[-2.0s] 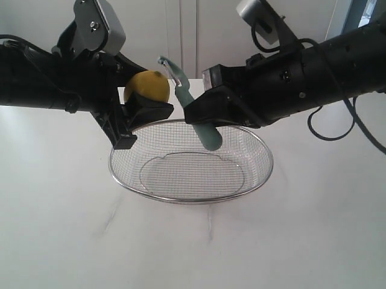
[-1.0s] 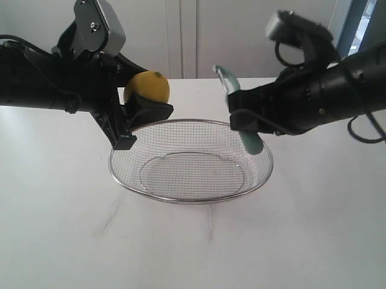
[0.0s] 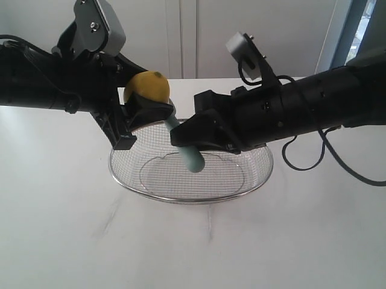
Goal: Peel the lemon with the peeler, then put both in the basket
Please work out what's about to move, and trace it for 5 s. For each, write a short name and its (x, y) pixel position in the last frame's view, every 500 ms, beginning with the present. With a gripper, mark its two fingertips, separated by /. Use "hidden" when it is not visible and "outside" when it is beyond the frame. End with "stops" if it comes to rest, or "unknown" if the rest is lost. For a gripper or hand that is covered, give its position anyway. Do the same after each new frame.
yellow lemon: (147, 92) (147, 92) (146, 92) (146, 92) (146, 92) (146, 93) (146, 94) (148, 96) (148, 96) (134, 113) (104, 113)
teal peeler: (179, 132) (181, 124) (183, 114) (189, 94) (222, 71) (276, 101) (266, 114) (251, 114) (229, 128) (217, 143) (215, 139)
robot's left gripper: (153, 81)/(173, 112) (153, 81)/(173, 112) (153, 81)/(173, 112) (153, 81)/(173, 112) (153, 81)/(173, 112) (153, 83)/(172, 114) (153, 83)/(172, 115) (155, 86)/(173, 117) (155, 86)/(173, 117) (140, 105)/(158, 135) (104, 107)/(122, 135)
robot's right gripper: (169, 141)/(181, 146) (171, 136)/(182, 141) (173, 127)/(185, 132) (176, 111)/(188, 116) (230, 79)/(245, 79) (268, 118)/(284, 115) (258, 135)/(274, 133) (247, 131)/(261, 127) (227, 142)/(239, 137) (216, 157)/(227, 151) (215, 150)/(226, 144)

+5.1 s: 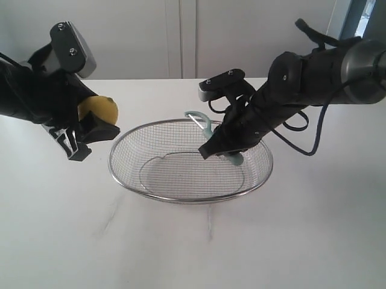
yellow lemon: (98, 113) (97, 113) (97, 113) (97, 112) (97, 113) (106, 116) (140, 117) (150, 138) (159, 157) (164, 160) (169, 161)
teal peeler: (215, 138) (217, 157) (216, 166) (213, 169) stops
robot's left gripper: (101, 106)/(119, 134) (101, 107)/(118, 135) (101, 107)/(118, 135) (100, 105)/(118, 133) (100, 105)/(118, 133) (107, 114)/(124, 141) (134, 124)/(156, 143) (156, 144)/(177, 162) (155, 154)/(175, 172) (153, 151)/(179, 175) (152, 149)/(178, 173)
robot's right gripper: (215, 153)/(225, 147) (216, 170)/(226, 164) (217, 177)/(227, 171) (212, 160)/(229, 150) (230, 107)/(247, 94) (326, 139)/(326, 139) (331, 130)/(331, 130) stops

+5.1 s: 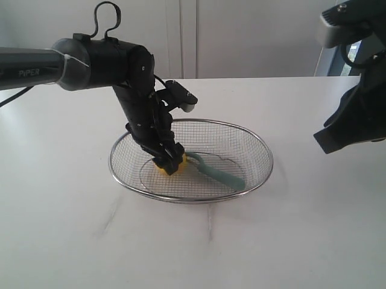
yellow lemon: (171, 161) (174, 166) (177, 167) stops
robot's left gripper: (150, 147)/(177, 171) (154, 126)/(156, 127) (89, 101)/(91, 102) (21, 88)/(24, 89) outside/(0, 81) outside outside outside outside outside outside
robot's right gripper: (331, 130)/(331, 130) (331, 130)/(331, 130) (334, 117)/(334, 117) (341, 99)/(341, 99) stops

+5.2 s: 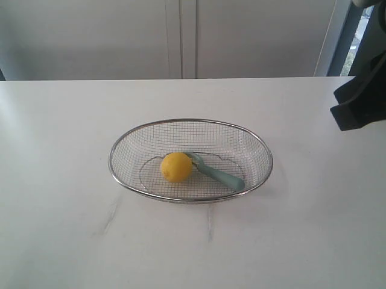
robot's right gripper: (341, 99)/(341, 99) (341, 99)/(341, 99) (375, 44)/(376, 44) outside outside outside outside stops

